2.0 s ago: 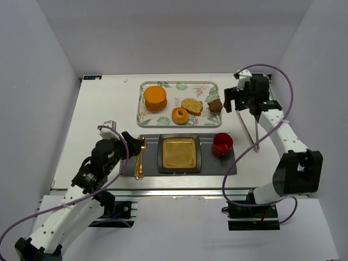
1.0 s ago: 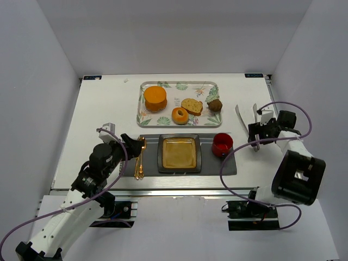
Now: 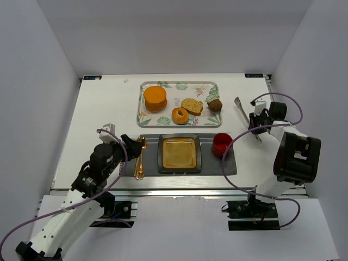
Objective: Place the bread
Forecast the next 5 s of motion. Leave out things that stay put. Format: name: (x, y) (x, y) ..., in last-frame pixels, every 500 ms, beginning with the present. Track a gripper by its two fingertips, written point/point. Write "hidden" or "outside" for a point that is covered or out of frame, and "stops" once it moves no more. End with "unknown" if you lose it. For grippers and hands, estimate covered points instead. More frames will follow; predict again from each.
metal tongs: (248, 119) (214, 110) (178, 102) (170, 102) (170, 106) (169, 108) (173, 103) (184, 125) (196, 140) (197, 156) (192, 144)
large round orange bread: (156, 98) (156, 98) (156, 98) (155, 98) (155, 98) (154, 98) (155, 100) (163, 128) (172, 140) (173, 152) (174, 153)
robot's left gripper: (131, 145)/(142, 143) (129, 144)/(141, 141) (122, 147)/(133, 144) stops
robot's right gripper: (249, 128)/(251, 127) (211, 92)/(216, 88) (180, 105)/(183, 98) (178, 109)/(181, 100) (178, 111)/(180, 103) (179, 110)/(180, 106) (184, 104)/(185, 100) (199, 132)/(200, 129) (210, 146)/(211, 143) (212, 162)/(213, 154) (212, 161)/(212, 152)

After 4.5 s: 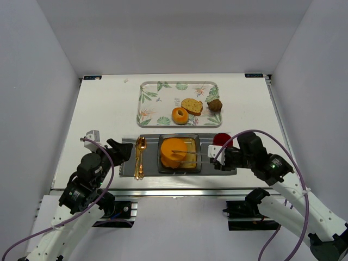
metal tongs: (197, 158) (192, 143) (190, 129) (196, 117) (195, 118) (195, 114) (196, 121) (197, 147) (197, 150) (198, 129) (203, 115)
orange bagel: (180, 115) (180, 115) (180, 115) (180, 115) (180, 115) (177, 108) (174, 113) (174, 144) (175, 148) stops
robot's right gripper: (213, 162)/(213, 154) (211, 160)/(212, 151) (201, 138)/(204, 131) (203, 123)/(206, 117) (203, 127)/(206, 120) (203, 123)/(205, 120) (210, 132)/(212, 127) (213, 155)/(214, 151) (213, 160)/(215, 149) (211, 134)/(213, 128) (210, 121)/(214, 115)

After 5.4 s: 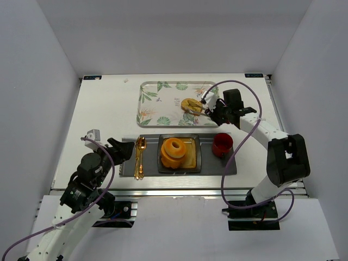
metal tongs: (204, 113) (207, 113) (201, 112) (199, 136) (198, 147) (198, 149) (197, 148) (196, 136) (236, 114) (251, 126) (252, 130)
seeded bread slice: (192, 107) (192, 107) (180, 108) (175, 134) (174, 141) stops
robot's right gripper: (212, 119)/(215, 114) (214, 117)/(216, 114) (214, 119)/(216, 116) (213, 142)/(214, 138) (213, 151)/(214, 147) (213, 156)/(214, 148) (212, 154)/(213, 148) (210, 148)/(211, 144) (234, 116)/(237, 114) (253, 134)/(256, 133) (251, 141)/(265, 138)

